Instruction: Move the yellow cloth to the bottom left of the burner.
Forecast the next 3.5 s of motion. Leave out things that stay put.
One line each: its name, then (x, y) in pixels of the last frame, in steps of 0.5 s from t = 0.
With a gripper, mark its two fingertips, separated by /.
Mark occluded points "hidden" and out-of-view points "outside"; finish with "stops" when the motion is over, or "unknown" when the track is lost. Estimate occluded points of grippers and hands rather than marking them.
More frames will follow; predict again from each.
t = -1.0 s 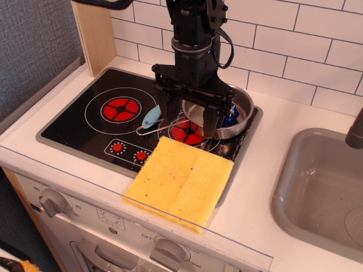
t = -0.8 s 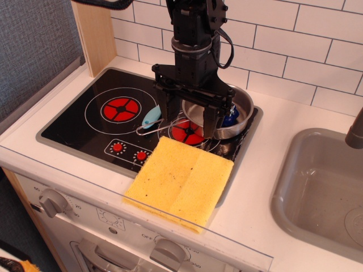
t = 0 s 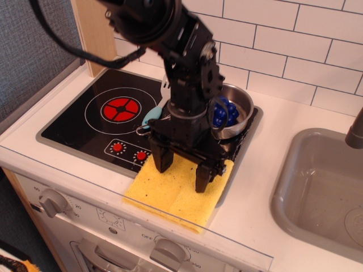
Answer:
yellow cloth: (179, 183) (178, 178) (166, 167) (127, 158) (94, 146) (92, 134) (91, 130) (91, 130)
black robot gripper: (162, 171)/(200, 192) (164, 166)/(199, 184) (149, 155)/(182, 170) (108, 145)/(140, 158) (75, 131)/(105, 143) (76, 117)/(104, 129) (70, 109)/(99, 121) (77, 105)/(107, 116)

